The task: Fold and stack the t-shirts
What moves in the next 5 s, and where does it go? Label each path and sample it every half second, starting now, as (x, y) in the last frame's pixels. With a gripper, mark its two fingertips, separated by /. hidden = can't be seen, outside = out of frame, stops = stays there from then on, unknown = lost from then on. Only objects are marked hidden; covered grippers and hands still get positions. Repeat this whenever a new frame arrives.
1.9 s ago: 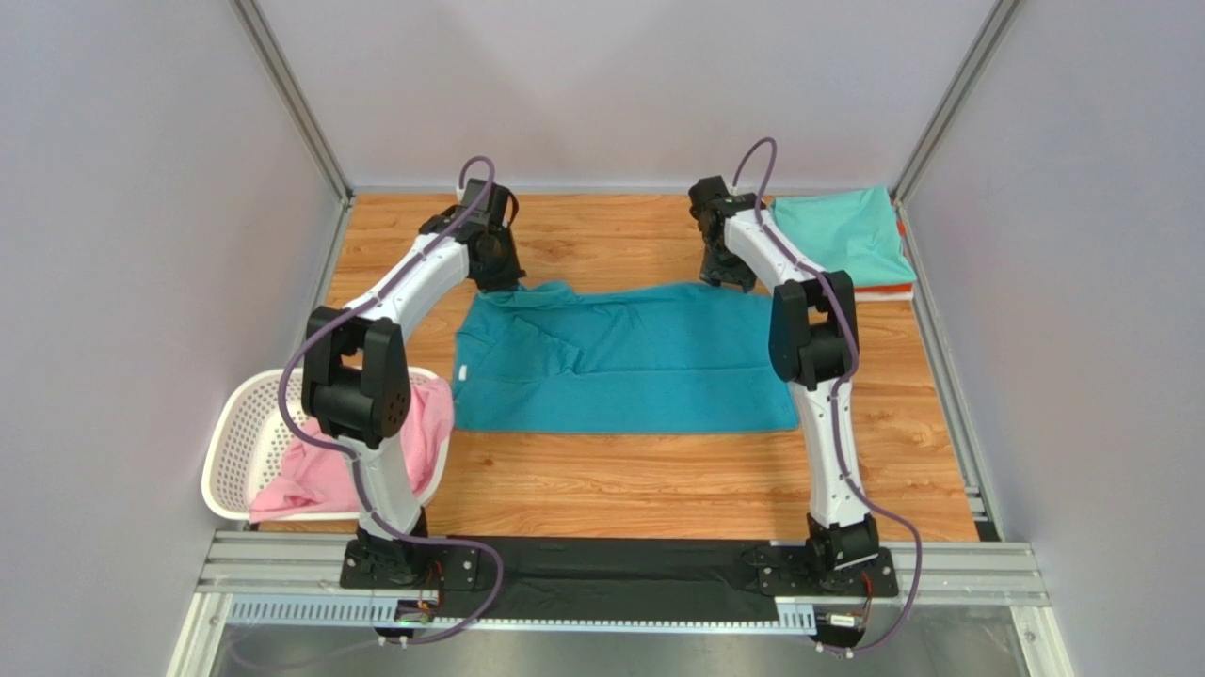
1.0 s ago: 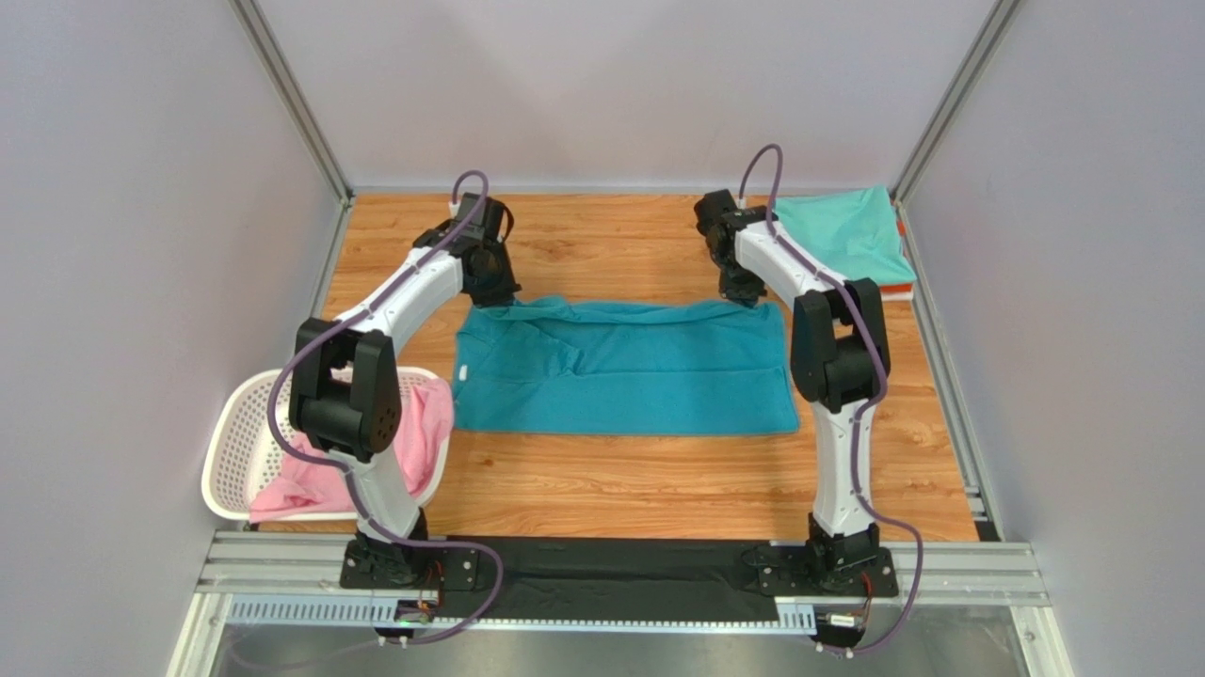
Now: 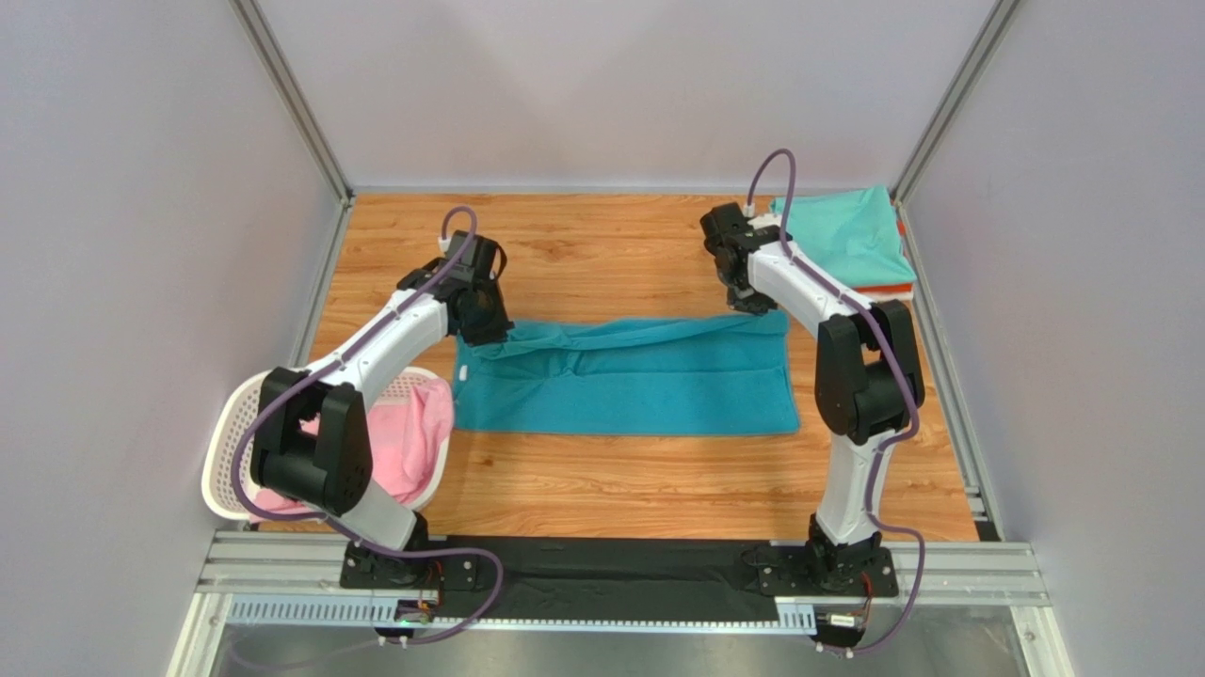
robot's left gripper: (503, 338)/(503, 338) (499, 374)/(506, 372) (493, 373)/(542, 363) (515, 369)/(562, 358) (522, 415)/(570, 408) (525, 411)/(572, 411) (522, 383)/(567, 371) (520, 383)/(565, 369) (514, 386)/(560, 373) (549, 403)/(596, 397) (532, 409)/(582, 408)
robot's right gripper: (764, 311)/(764, 311) (772, 340)/(785, 342) (756, 342)/(809, 352) (719, 337)/(771, 342) (726, 353)/(778, 357) (729, 343)/(782, 349) (726, 340)/(776, 345) (770, 365)/(821, 374) (792, 371)/(846, 386) (778, 363)/(831, 380) (750, 345)/(800, 360)

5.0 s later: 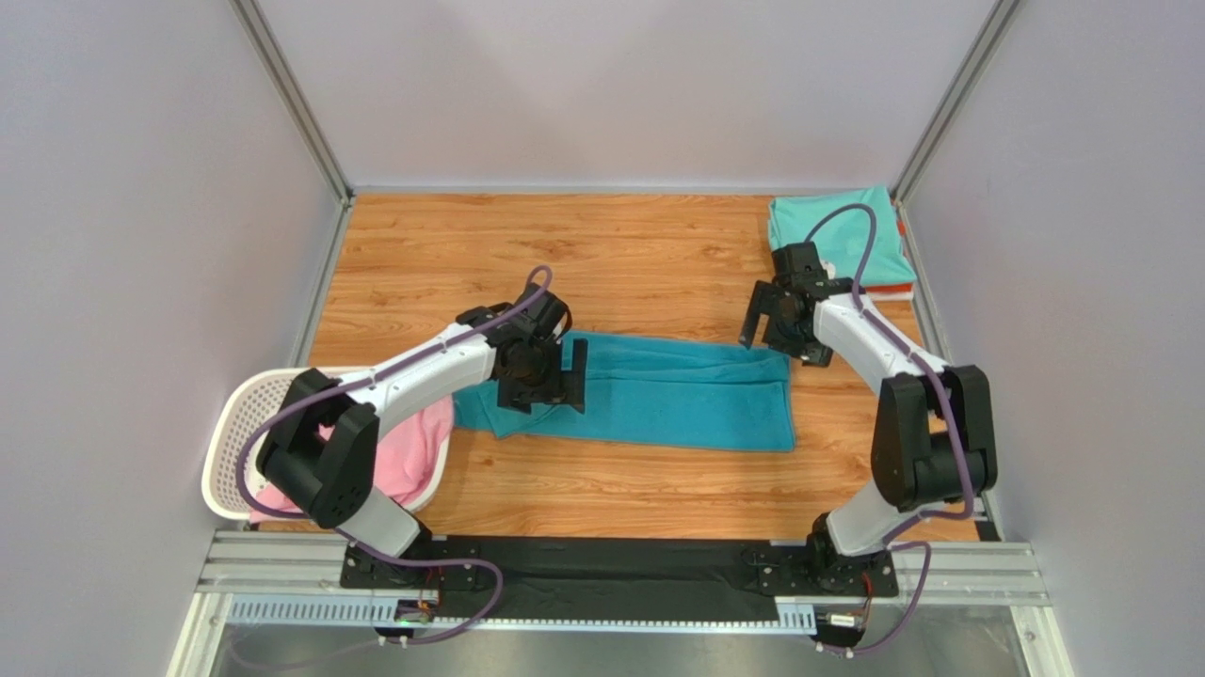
dark teal t-shirt: (625, 391) (625, 391) (625, 399) (645, 373) (650, 370) (659, 372) (664, 374) (649, 380) (642, 381) stops
robot's left gripper: (533, 410)/(583, 409) (514, 389)/(564, 383) (512, 400)/(560, 391) (562, 310)/(605, 300) (575, 294)/(617, 285) (564, 311)/(610, 304) (576, 340)/(620, 331) (584, 312)/(627, 302) (562, 298)/(606, 288) (537, 403)/(588, 400) (542, 513)/(591, 516)
robot's right gripper: (752, 346)/(803, 362) (751, 377)/(802, 390) (761, 398)/(813, 413) (696, 482)/(750, 480) (674, 475)/(731, 463) (687, 409)/(742, 410) (685, 440)/(737, 440) (623, 488)/(673, 475) (603, 473)/(655, 457) (675, 481)/(731, 477) (688, 511)/(734, 512)

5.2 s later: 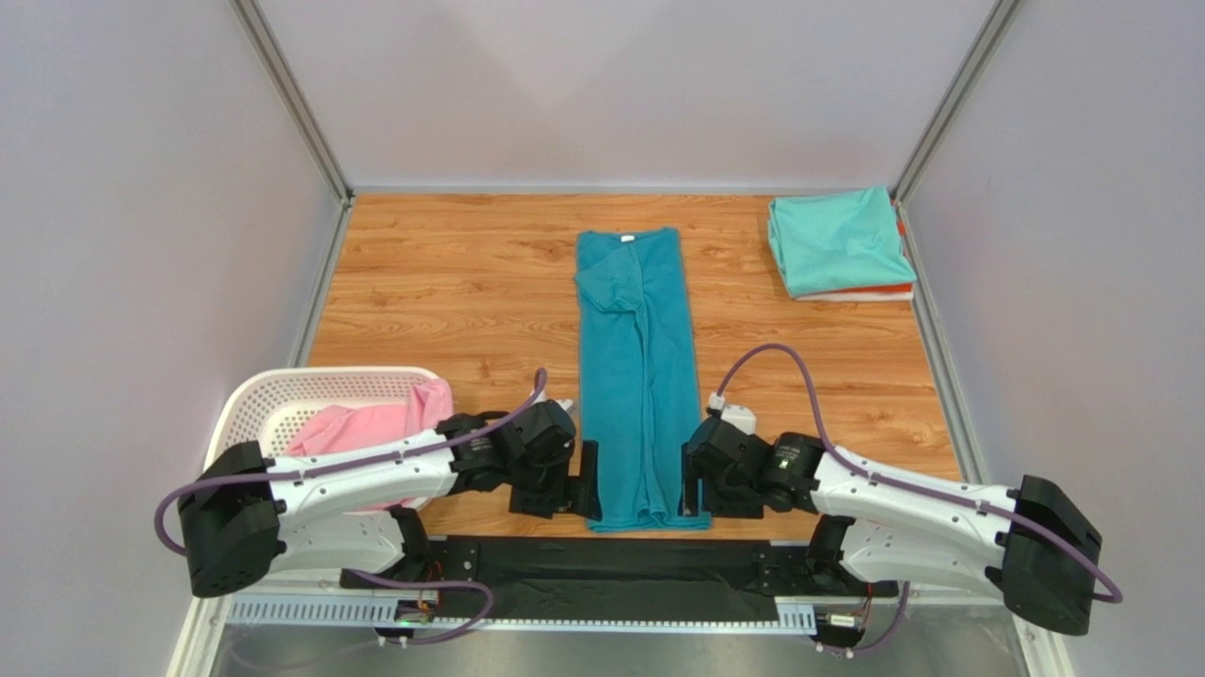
dark teal t-shirt: (638, 382) (638, 382) (638, 385) (638, 394) (636, 388) (635, 354) (634, 339) (633, 329) stops
robot's left gripper: (553, 514)/(600, 515) (574, 527)/(610, 529) (590, 532)/(590, 532) (575, 540)/(575, 540) (583, 523)/(583, 523) (582, 442)/(582, 442) (587, 373)/(587, 373) (587, 339)/(587, 339) (593, 333)/(593, 333) (571, 333)/(609, 327) (535, 362)/(579, 355)
robot's right gripper: (681, 511)/(720, 513) (683, 522)/(710, 523) (696, 529)/(699, 529) (710, 532)/(710, 532) (697, 518)/(697, 518) (693, 441)/(693, 441) (690, 379)/(690, 379) (682, 340)/(682, 340) (679, 335)/(679, 335) (667, 326)/(695, 331) (655, 333)/(701, 339)

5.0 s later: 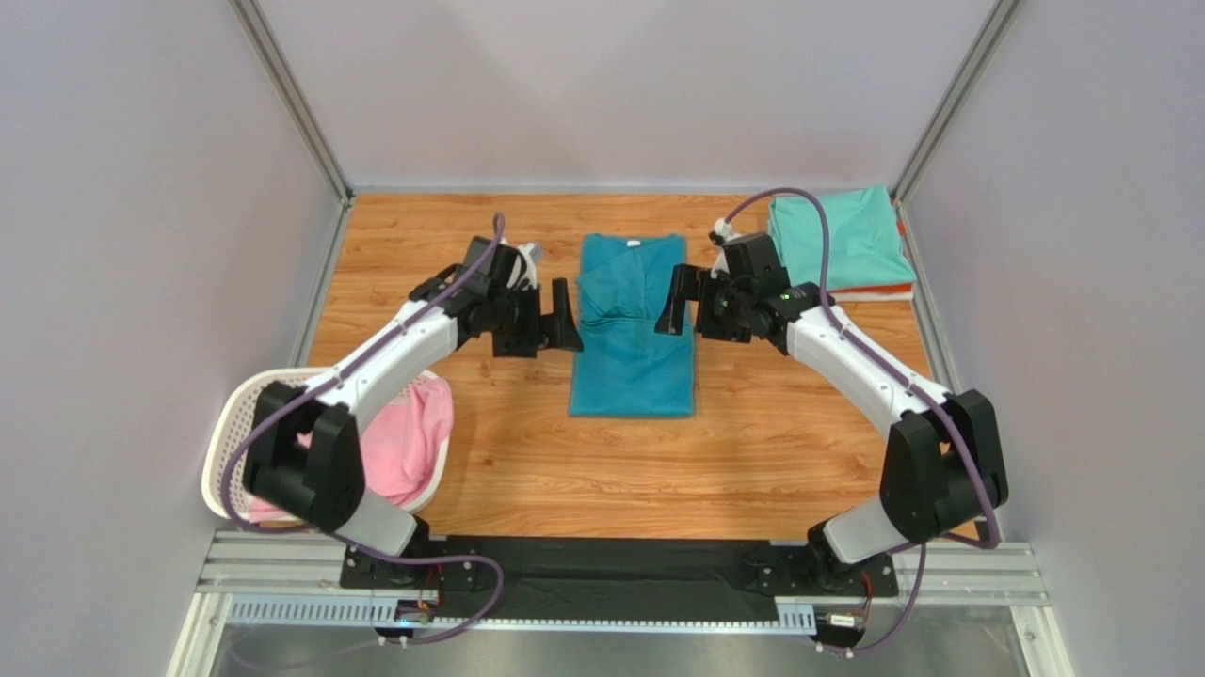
robot's left gripper: (538, 355)/(582, 348) (535, 416)/(579, 408) (539, 419)/(583, 410) (516, 439)/(560, 428) (503, 447)/(548, 437) (499, 448)/(545, 437) (513, 418)/(559, 407) (546, 411)/(577, 403) (565, 405)/(576, 402) stops
robot's right gripper: (657, 329)/(703, 334) (665, 395)/(711, 404) (623, 369)/(665, 375) (562, 343)/(602, 348) (543, 314)/(583, 316) (543, 307)/(583, 306) (643, 282)/(696, 286) (704, 383)/(757, 393) (697, 392)/(747, 401) (678, 405)/(708, 411) (679, 413)/(681, 414)

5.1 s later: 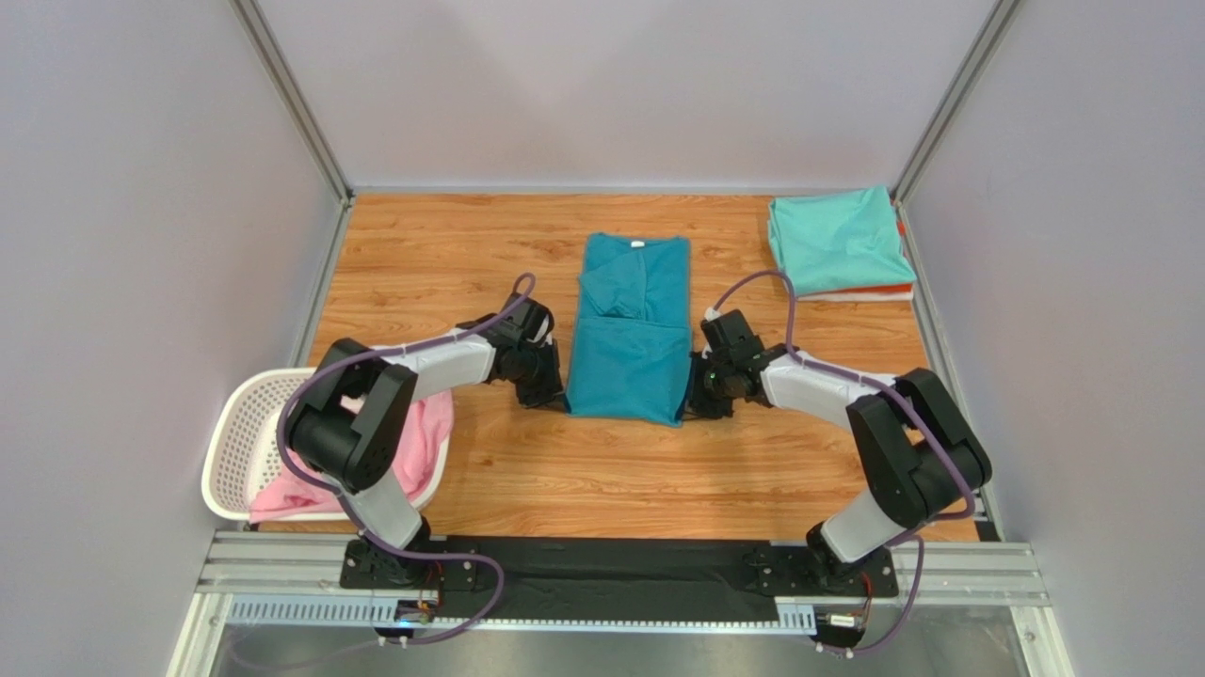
dark teal t-shirt: (631, 331) (622, 373) (615, 407) (610, 401) (614, 390) (617, 373) (620, 360) (623, 354) (623, 354) (626, 349) (631, 342)
robot's left gripper: (569, 409)/(569, 409) (553, 429)/(553, 429) (526, 423)/(526, 423) (523, 394)/(523, 394) (537, 357)/(537, 357) (548, 327)/(548, 327) (575, 301)/(575, 301) (566, 296)/(598, 287) (566, 294)/(607, 282) (594, 310)/(630, 295) (600, 305)/(635, 290)
robot's right gripper: (677, 417)/(677, 417) (678, 457)/(678, 457) (670, 470)/(670, 470) (670, 437)/(670, 437) (684, 397)/(684, 397) (684, 362)/(684, 362) (688, 346)/(688, 346) (671, 313)/(712, 332) (646, 317)/(688, 332) (637, 314)/(677, 329) (648, 313)/(689, 327)

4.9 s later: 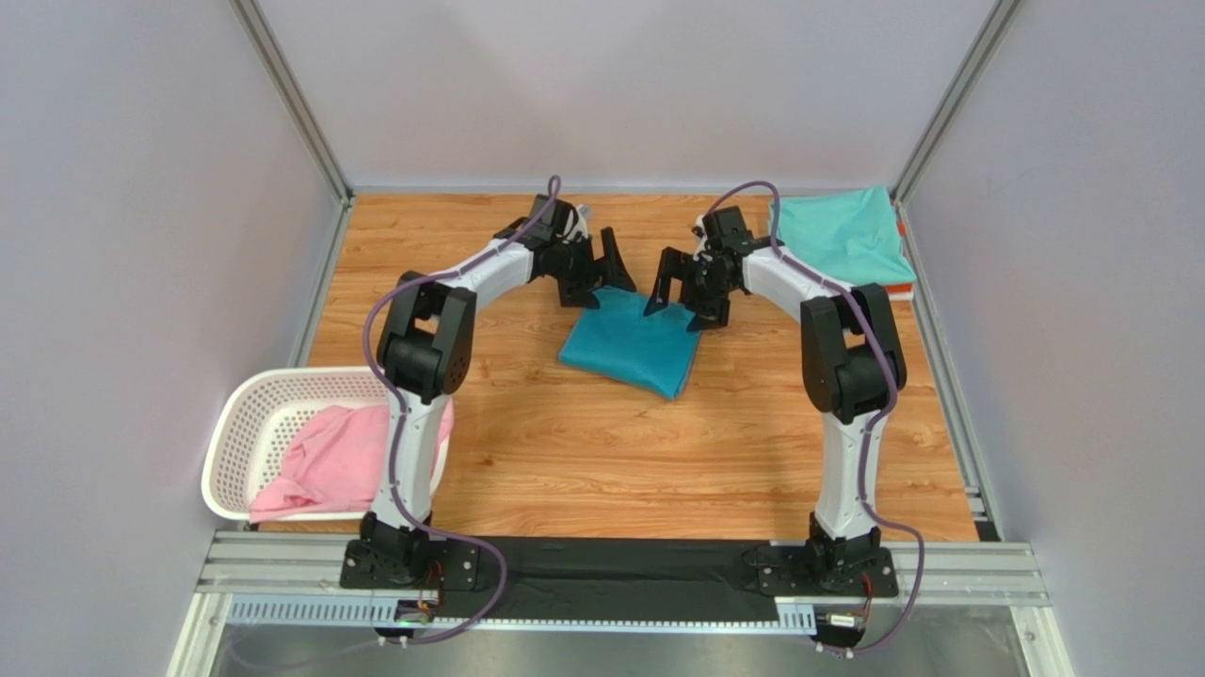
dark teal t-shirt: (631, 342) (633, 340) (633, 340) (633, 340) (633, 340) (628, 339) (639, 332) (698, 312) (761, 274) (789, 239) (795, 226)
robot's left gripper: (601, 305)/(636, 289) (568, 308)/(608, 294) (483, 354)/(532, 342) (450, 395)/(500, 379) (439, 406)/(491, 388) (437, 405)/(489, 388) (431, 409)/(483, 391) (423, 411)/(476, 391) (415, 414)/(468, 391) stops
robot's right gripper: (648, 314)/(688, 328) (668, 288)/(714, 299) (725, 319)/(774, 339) (687, 341)/(728, 359) (675, 343)/(706, 356) (663, 347)/(680, 352) (672, 334)/(672, 334) (741, 292)/(741, 292) (793, 234)/(793, 234) (804, 203)/(804, 203) (811, 182)/(811, 181)

